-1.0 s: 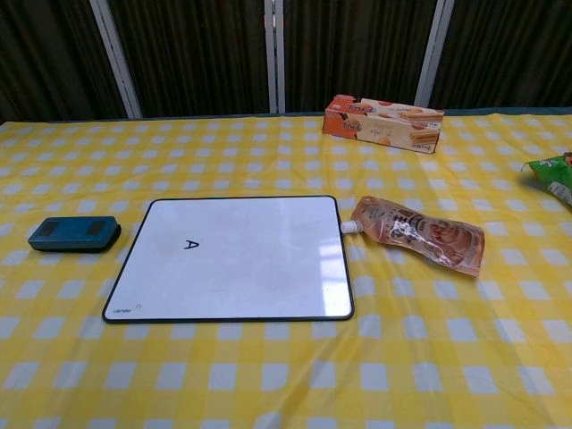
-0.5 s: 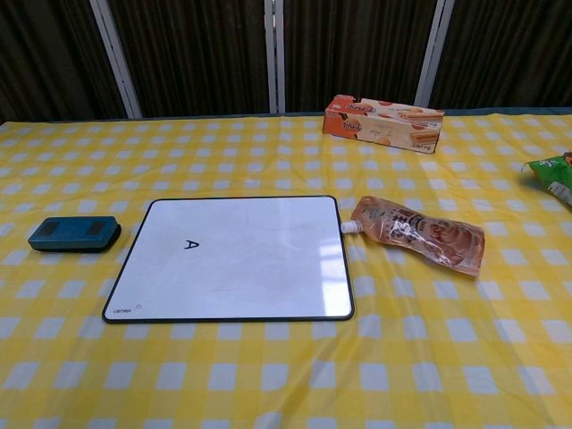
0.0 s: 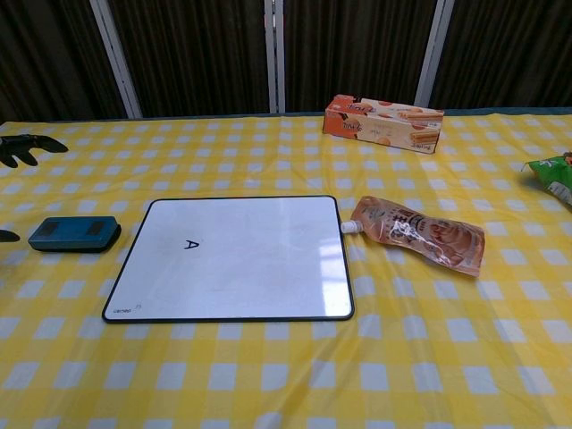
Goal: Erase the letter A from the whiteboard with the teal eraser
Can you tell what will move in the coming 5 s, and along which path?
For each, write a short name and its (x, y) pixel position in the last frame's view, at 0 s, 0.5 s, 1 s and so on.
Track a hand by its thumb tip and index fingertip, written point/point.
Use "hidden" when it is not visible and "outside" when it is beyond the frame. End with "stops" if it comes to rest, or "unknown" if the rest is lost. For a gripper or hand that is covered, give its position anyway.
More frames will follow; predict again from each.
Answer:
teal eraser: (75, 234) (75, 234) (71, 235) (71, 224) (137, 206) (217, 224) (199, 225) (230, 248) (204, 233) (225, 241) (228, 240)
robot hand: (18, 238)/(66, 149) (58, 255)/(102, 201) (80, 250)/(111, 213) (88, 236)/(113, 200) (153, 215)/(172, 177) (234, 231)/(250, 194) (220, 231)/(231, 198) (252, 259)/(256, 224) (226, 241)/(228, 209) (248, 250)/(248, 218) (252, 252)/(254, 218)

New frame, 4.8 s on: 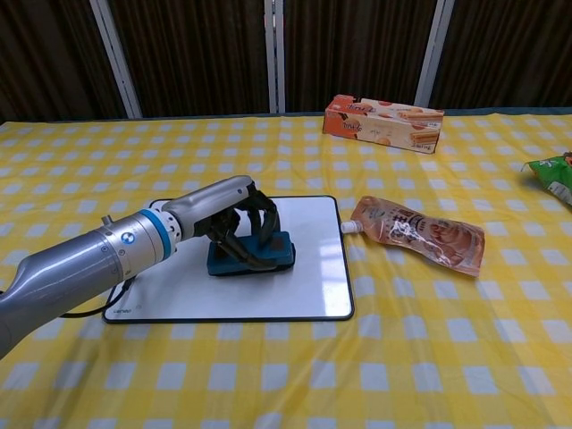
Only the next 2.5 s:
teal eraser: (251, 254) (193, 220) (129, 198) (74, 219) (73, 228) (73, 228)
robot hand: (275, 265)/(277, 231) (217, 231)/(219, 199) (152, 209)/(156, 178) (94, 229)/(115, 177) (87, 231)/(126, 149) outside

